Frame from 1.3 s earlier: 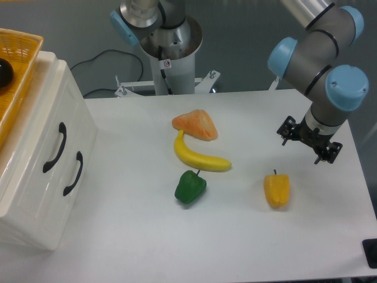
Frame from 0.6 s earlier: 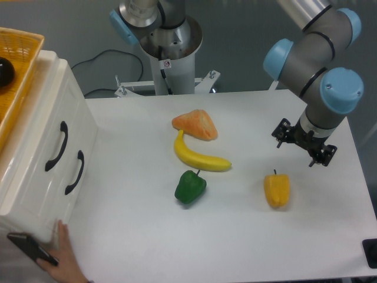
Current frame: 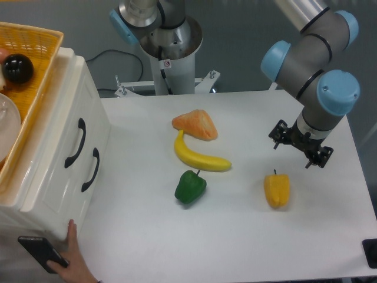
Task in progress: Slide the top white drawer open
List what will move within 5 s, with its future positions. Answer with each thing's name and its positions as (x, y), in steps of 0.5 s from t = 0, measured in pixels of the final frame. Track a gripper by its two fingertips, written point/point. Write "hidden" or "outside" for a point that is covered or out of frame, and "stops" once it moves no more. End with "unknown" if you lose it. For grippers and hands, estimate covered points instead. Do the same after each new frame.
gripper: (306, 163)/(277, 146) (303, 163)/(274, 147) (302, 166)/(271, 152) (277, 169)/(244, 156) (229, 161)/(195, 152) (169, 149)/(135, 137) (137, 148)/(103, 134) (124, 149)/(90, 134) (120, 149)/(87, 134) (114, 153)/(81, 138) (111, 154)/(79, 139)

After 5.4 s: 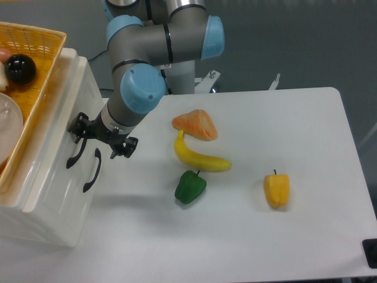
white top drawer with black handle: (61, 141) (61, 141) (62, 141) (63, 142) (65, 143) (65, 143) (67, 143) (67, 143) (68, 144) (70, 144) (72, 145)
gripper: (111, 154)/(79, 140) (110, 155)/(80, 142) (109, 155)/(82, 143) (107, 154)/(83, 143) (104, 153)/(85, 144) (102, 151)/(84, 143) (99, 150)/(88, 145) (98, 150)/(89, 146) (99, 149)/(90, 145) (102, 150)/(93, 147) (108, 151)/(100, 148)

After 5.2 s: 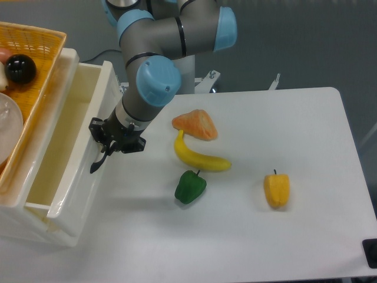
white top drawer with black handle: (74, 146) (78, 146) (82, 147) (85, 148) (88, 148) stops
gripper: (110, 152)/(103, 149) (120, 154)/(112, 150) (129, 155)/(122, 152) (141, 155)/(133, 152) (144, 157)/(137, 154) (148, 159)/(140, 156) (152, 159)/(144, 156) (155, 159)/(147, 156) (158, 160)/(146, 155) (163, 161)/(143, 154) (170, 162)/(147, 153)

